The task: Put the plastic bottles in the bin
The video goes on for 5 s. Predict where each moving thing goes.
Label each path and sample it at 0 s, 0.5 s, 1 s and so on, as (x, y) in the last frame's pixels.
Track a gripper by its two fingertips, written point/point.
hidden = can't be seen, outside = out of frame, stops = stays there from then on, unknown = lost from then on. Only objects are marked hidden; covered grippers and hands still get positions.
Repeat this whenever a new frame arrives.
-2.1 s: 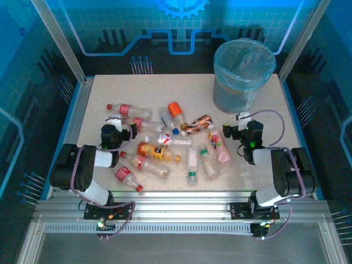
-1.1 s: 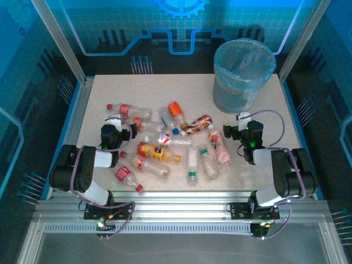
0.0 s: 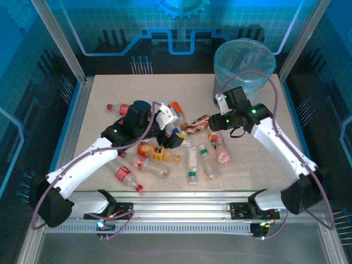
pink-labelled plastic bottle: (219, 145) (219, 145) (219, 145) (219, 145) (220, 144) (221, 140) (220, 111) hidden hidden hidden hidden
robot's left gripper: (176, 120)/(185, 136) (177, 127)/(185, 143) (176, 126)/(184, 142) (175, 125)/(183, 141) (175, 124)/(183, 141) (172, 121)/(182, 139) (173, 88)/(187, 102) (193, 57)/(209, 64) (193, 58)/(210, 66) (193, 62)/(210, 69) (185, 72)/(201, 79)
robot's right gripper: (212, 124)/(223, 120) (208, 130)/(216, 127) (207, 129)/(216, 125) (208, 130)/(217, 127) (209, 130)/(214, 128) (210, 120)/(215, 118) (209, 88)/(215, 86) (219, 15)/(227, 13) (226, 24)/(232, 23) (222, 29)/(234, 26) (197, 45)/(210, 39)

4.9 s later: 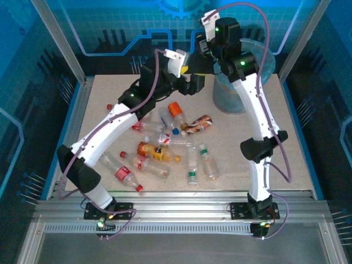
clear bottle with green neck band: (209, 163) (209, 163) (209, 163) (209, 163) (209, 163) (211, 161) (214, 143) (221, 92) (227, 57) hidden hidden
robot's left gripper: (188, 68)/(204, 76) (169, 109)/(184, 118) (160, 146)/(171, 160) (161, 151)/(169, 168) (161, 152)/(170, 168) (163, 149)/(172, 165) (172, 128)/(183, 145) (196, 78)/(211, 92) (215, 45)/(231, 55) (218, 52)/(234, 59) (216, 54)/(231, 59)
robot's right gripper: (201, 38)/(214, 32) (198, 101)/(209, 95) (204, 144)/(214, 140) (198, 149)/(208, 146) (200, 149)/(209, 146) (200, 149)/(206, 147) (204, 123)/(211, 121) (213, 69)/(222, 66) (225, 25)/(236, 22) (229, 23)/(239, 21) (229, 29)/(238, 27)

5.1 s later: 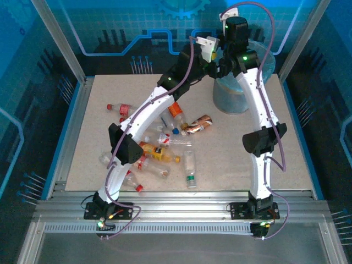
clear bottle with white and green label: (190, 169) (190, 169) (190, 169) (190, 169) (190, 169) (190, 169) (190, 169) (190, 169) (191, 168) (196, 161) (209, 148)
robot's left gripper: (216, 56)/(230, 61) (214, 64)/(228, 67) (213, 67)/(227, 70) (212, 69)/(226, 71) (208, 66)/(223, 70) (168, 93)/(184, 101) (151, 144)/(161, 162) (149, 155)/(156, 176) (150, 155)/(157, 176) (153, 147)/(162, 166) (163, 113)/(177, 121)
robot's right gripper: (229, 31)/(238, 29) (228, 42)/(236, 40) (227, 49)/(236, 47) (226, 49)/(238, 47) (215, 45)/(228, 43) (204, 95)/(219, 91) (193, 153)/(208, 148) (184, 162)/(200, 157) (185, 161)/(196, 158) (188, 155)/(198, 152) (206, 139)/(216, 136)

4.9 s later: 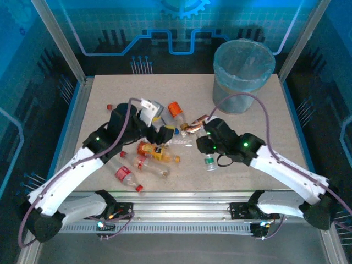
clear bottle with white and green label: (206, 150) (221, 139) (231, 117) (236, 86) (241, 54) (238, 48) hidden hidden hidden hidden hidden
robot's left gripper: (160, 117)/(174, 128) (184, 109)/(197, 111) (205, 85)/(219, 85) (210, 61)/(224, 61) (209, 55)/(224, 55) (208, 60)/(222, 60) (194, 64)/(207, 63) (190, 63)/(203, 62) (191, 62)/(204, 61) (191, 64)/(204, 63) (180, 69)/(193, 69)
robot's right gripper: (201, 141)/(211, 139) (218, 131)/(228, 127) (226, 111)/(237, 107) (232, 76)/(243, 74) (237, 49)/(249, 47) (232, 41)/(244, 39) (221, 41)/(231, 39) (223, 49)/(235, 47) (221, 50)/(236, 48) (221, 45)/(236, 44) (201, 40)/(218, 36)

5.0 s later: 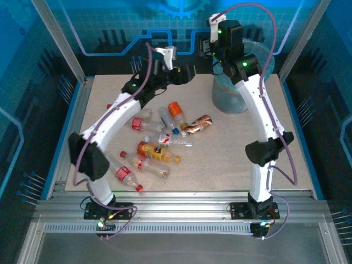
clear cola bottle with red label: (120, 172) (120, 172) (120, 172) (120, 172) (120, 172) (120, 173) (117, 173) (116, 167) (144, 79) (218, 34) (221, 40)
robot's left gripper: (179, 69)/(193, 69) (144, 106)/(160, 108) (117, 148)/(134, 144) (94, 155)/(112, 147) (84, 155)/(103, 147) (72, 158)/(91, 148) (72, 157)/(91, 147) (69, 149)/(89, 140) (89, 96)/(110, 92) (172, 67)/(187, 68) (196, 69)/(210, 71)
robot's right gripper: (200, 40)/(218, 37) (163, 98)/(176, 90) (147, 137)/(157, 130) (128, 157)/(137, 148) (117, 162)/(125, 154) (110, 171)/(119, 163) (110, 176)/(120, 167) (105, 166)/(112, 160) (137, 71)/(146, 65) (212, 17)/(223, 15) (216, 35)/(227, 33)

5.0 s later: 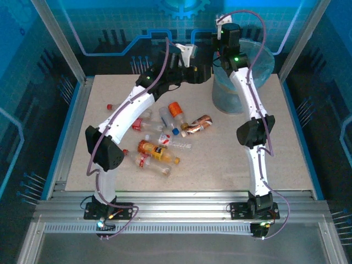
clear cola bottle with red label: (221, 40) (225, 44) (234, 54) (237, 63) stops
clear cola bottle with red label: (147, 163) (147, 163) (147, 163) (147, 163) (147, 163) (147, 163) (147, 163) (146, 165) (142, 167) (151, 132) (168, 86)
robot's left gripper: (196, 69)/(210, 70) (197, 71)/(210, 72) (197, 72)/(210, 73) (196, 76)/(209, 77) (185, 80)/(199, 80) (149, 115)/(165, 116) (105, 148)/(123, 143) (92, 152)/(110, 145) (92, 152)/(110, 145) (88, 132)/(108, 126) (142, 89)/(160, 89)
robot's right gripper: (216, 35)/(227, 33) (213, 42)/(229, 39) (219, 35)/(234, 34) (220, 50)/(233, 51) (213, 35)/(227, 36) (159, 90)/(172, 81) (138, 145)/(148, 135) (131, 167)/(141, 156) (134, 171)/(142, 161) (129, 135)/(138, 127) (177, 54)/(188, 51)

